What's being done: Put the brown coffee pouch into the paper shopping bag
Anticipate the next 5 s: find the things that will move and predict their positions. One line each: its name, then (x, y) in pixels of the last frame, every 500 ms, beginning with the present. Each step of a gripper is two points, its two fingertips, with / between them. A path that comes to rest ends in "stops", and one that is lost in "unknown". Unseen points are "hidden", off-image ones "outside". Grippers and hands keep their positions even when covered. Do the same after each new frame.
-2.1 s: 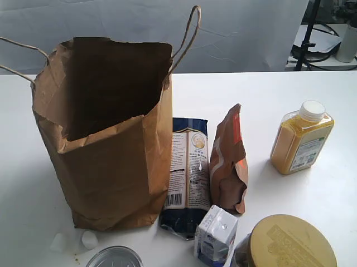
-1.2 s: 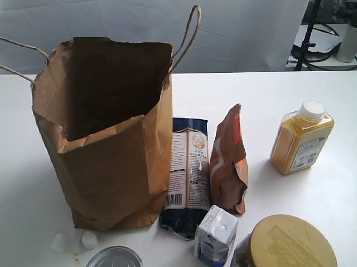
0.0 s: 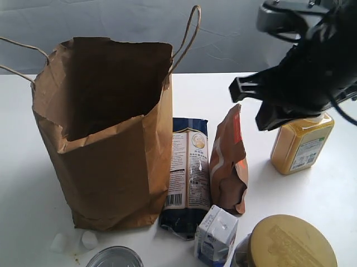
brown coffee pouch: (229, 162) (228, 164) (229, 166) (244, 130) (279, 32) hidden (99, 20) (105, 71) (103, 113) (102, 139) (102, 139)
brown paper shopping bag: (107, 131) (107, 131) (107, 131) (107, 131) (107, 131) (107, 131) (107, 131) (104, 128) (99, 122) (98, 119) (98, 119)
robot's right gripper: (260, 125)/(265, 125) (216, 138)/(246, 139) (215, 160)/(237, 160) (239, 123)/(251, 122) outside outside outside (123, 55)/(133, 52) (108, 53)/(136, 49) outside (229, 43)/(229, 43)

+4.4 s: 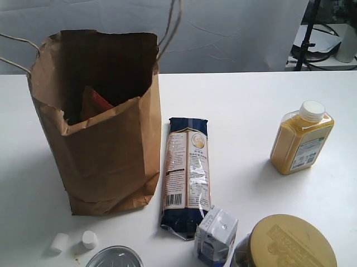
robot's right gripper: outside (211, 24)/(211, 24) (319, 122)/(319, 122) outside outside outside outside outside stops

